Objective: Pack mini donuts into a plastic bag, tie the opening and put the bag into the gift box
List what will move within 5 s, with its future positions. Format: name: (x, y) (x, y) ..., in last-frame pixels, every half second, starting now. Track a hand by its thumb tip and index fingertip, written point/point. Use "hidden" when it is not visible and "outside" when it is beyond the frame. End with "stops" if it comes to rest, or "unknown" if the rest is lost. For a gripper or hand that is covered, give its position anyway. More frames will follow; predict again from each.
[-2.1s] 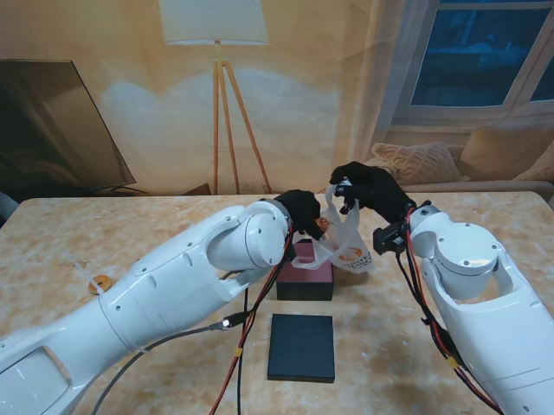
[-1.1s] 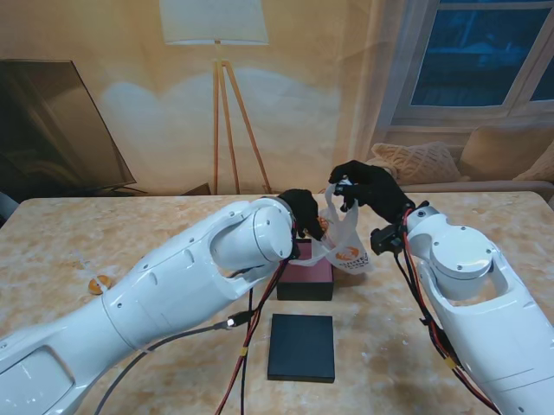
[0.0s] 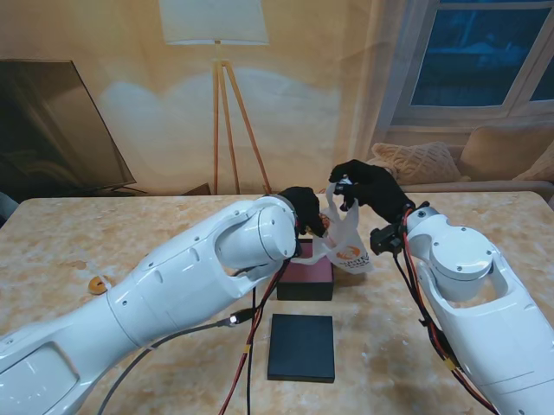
left robot hand: (323, 233)/(318, 213) (328, 232)/(324, 212) (329, 231)/(324, 214) (328, 231)/(320, 215) (331, 231)/(320, 219) (330, 227)/(320, 214) (333, 229)/(322, 216) (289, 234)/(283, 217) (207, 261)/(208, 244) (134, 282)/(138, 263) (102, 291)/(105, 271)

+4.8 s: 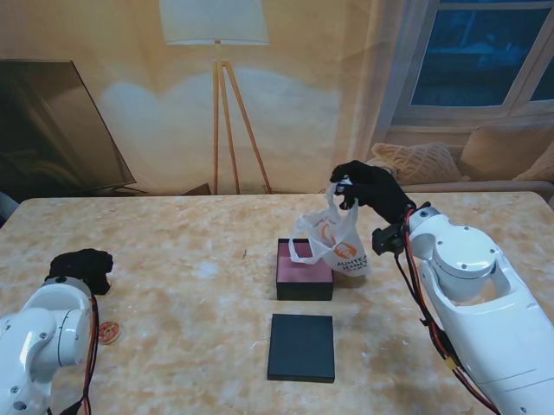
yellow mini donut: hidden (100, 284) (100, 284) (100, 284) (100, 283) (100, 283) (106, 288) (110, 292) (112, 292) (106, 290) (106, 295)
left robot hand: (107, 289)/(109, 270) (94, 296)/(98, 273) (93, 296)/(101, 273) (95, 289)/(102, 265) (97, 290)/(101, 268) (99, 290)/(99, 271) (102, 293)/(104, 275) (109, 296)/(111, 279) (111, 298)/(113, 279) (111, 298)/(112, 284) (105, 303)/(109, 287)

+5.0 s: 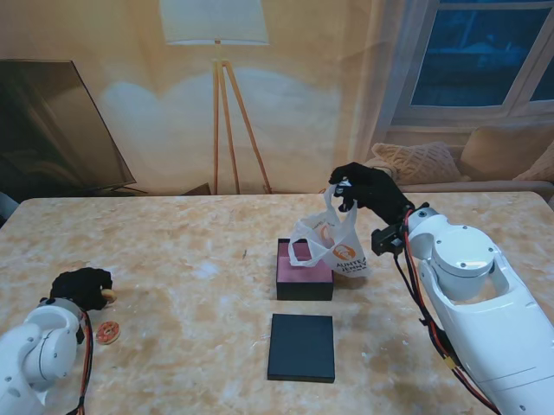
yellow mini donut: (106, 295) (106, 297) (134, 281) (194, 250) (250, 224) (288, 218) (307, 218) (325, 224) (325, 223) hidden hidden
left robot hand: (105, 303)/(109, 287) (106, 302)/(108, 288) (133, 284)/(136, 270) (192, 252)/(195, 239) (248, 227)/(251, 213) (285, 218)/(289, 206) (304, 219)/(308, 206) (322, 225)/(327, 211) (324, 226)/(326, 211) (330, 225)/(328, 212) (296, 232)/(293, 220)

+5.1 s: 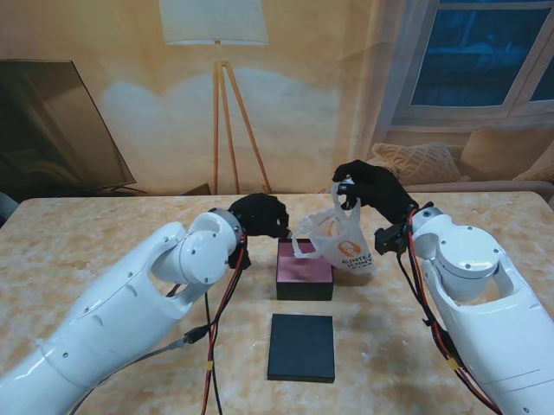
red iced mini donut: hidden hidden hidden (107, 333) (107, 333) (107, 333) (107, 333) (108, 334) (110, 335) (114, 337) (119, 338)
left robot hand: (288, 233)/(285, 222) (214, 269)/(211, 254) (157, 305)/(159, 283) (126, 328)/(130, 298) (116, 338)/(123, 302) (107, 348)/(116, 306) (107, 351)/(112, 315) (109, 349)/(111, 317) (110, 349)/(115, 319) (112, 350)/(118, 322) (117, 350)/(122, 325)

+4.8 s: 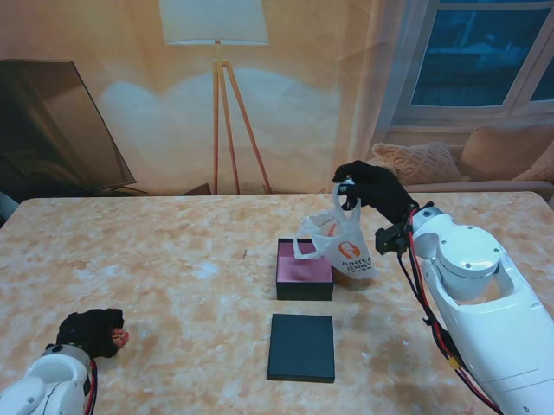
red iced mini donut: (118, 337) (122, 338) (141, 325) (160, 312) (201, 281) (256, 245) (294, 228) (315, 224) (327, 224) stops
left robot hand: (115, 350)/(120, 324) (120, 351)/(124, 326) (139, 338)/(143, 314) (158, 324)/(163, 302) (199, 292)/(205, 272) (254, 256)/(259, 236) (293, 239)/(296, 218) (314, 235)/(314, 215) (327, 235)/(326, 215) (333, 233)/(328, 215) (334, 234)/(329, 217)

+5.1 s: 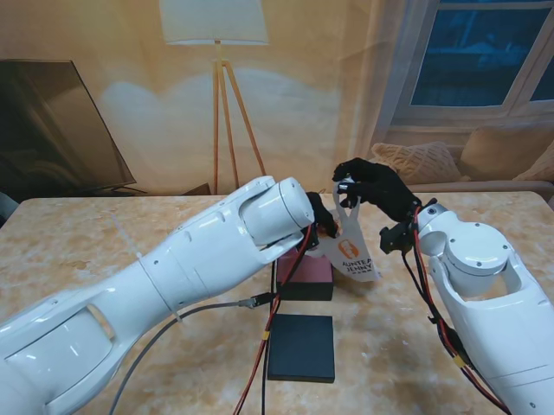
left robot hand: (334, 234)/(329, 218) (332, 226)/(325, 216) (333, 222)/(326, 215) (335, 220)/(327, 215) (329, 220)/(319, 218) (324, 220)/(311, 221) (319, 220)/(304, 223) (299, 228)/(282, 219) (298, 229)/(282, 218) (305, 231)/(292, 220) (308, 235)/(298, 221)

